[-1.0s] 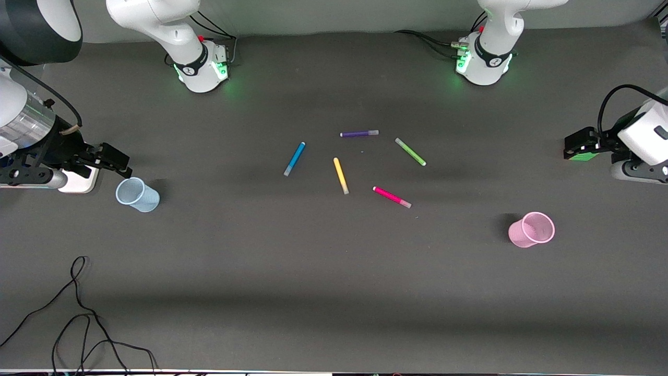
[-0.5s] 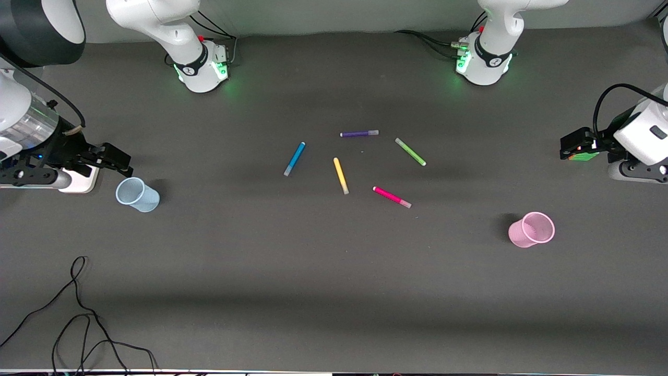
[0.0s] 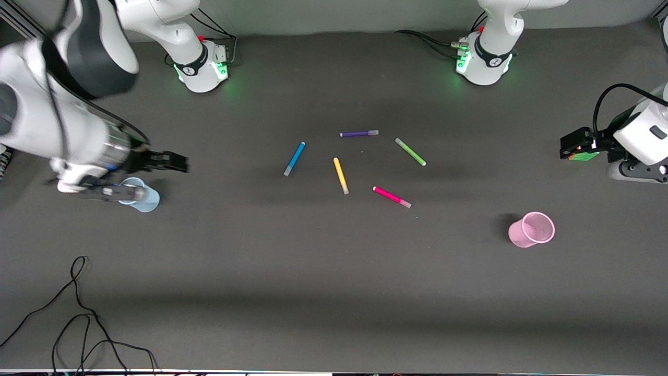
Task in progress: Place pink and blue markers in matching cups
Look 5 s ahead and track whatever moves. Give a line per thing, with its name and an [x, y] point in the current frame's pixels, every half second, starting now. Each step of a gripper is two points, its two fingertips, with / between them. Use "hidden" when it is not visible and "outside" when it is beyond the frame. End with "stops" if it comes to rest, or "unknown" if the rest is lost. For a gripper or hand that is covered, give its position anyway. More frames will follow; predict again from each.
blue marker: [294, 159] [294, 159] [294, 159] [294, 159] [294, 159] [278, 162] [213, 170] [142, 185] [116, 195] [128, 192] [135, 195]
robot's left gripper: [563, 155]/[608, 158] [545, 153]/[589, 159] [492, 142]/[532, 159] [477, 136]/[501, 169] [461, 135]/[479, 170] [434, 143]/[449, 177] [411, 170]/[423, 200] [408, 174]/[420, 202] [406, 174]/[418, 201] [403, 181]/[413, 207] [396, 189]/[407, 213]
robot's right gripper: [155, 168]/[188, 169] [251, 156]/[278, 162] [277, 162]/[300, 172] [277, 164]/[300, 174] [288, 166]/[294, 169] [280, 167]/[284, 169] [186, 178]/[192, 179] [106, 195]/[112, 194] [110, 202]/[116, 201] [119, 195]/[125, 194] [106, 194]/[133, 191]

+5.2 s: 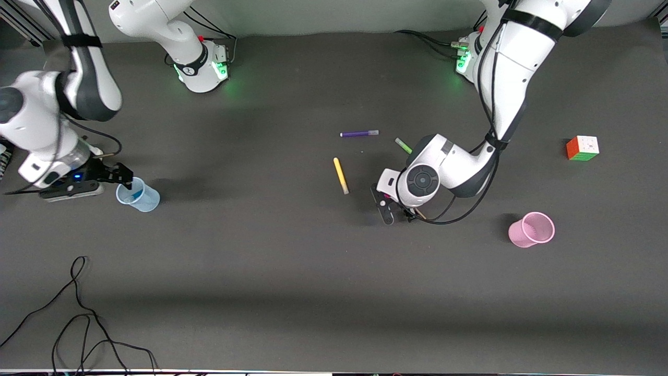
pink marker: hidden hidden [393, 209] [410, 209] [460, 205] [498, 205] [537, 205] [549, 209] [543, 215] [538, 222] [535, 225]
robot's left gripper: [396, 189]/[406, 213] [397, 194]/[404, 210] [401, 200]/[404, 205] [417, 199]/[420, 203] [478, 186]/[483, 190] [546, 181]/[551, 185] [562, 186]/[568, 188] [546, 194]/[552, 195] [541, 198]/[548, 199] [542, 202]/[574, 208] [563, 202]/[604, 207]
robot's right gripper: [96, 193]/[129, 188] [78, 182]/[115, 175] [105, 172]/[142, 167] [103, 173]/[140, 169] [103, 173]/[141, 170] [104, 174]/[141, 171] [99, 173]/[137, 170] [100, 173]/[136, 170] [94, 179]/[131, 174] [90, 180]/[128, 174] [88, 178]/[125, 172]

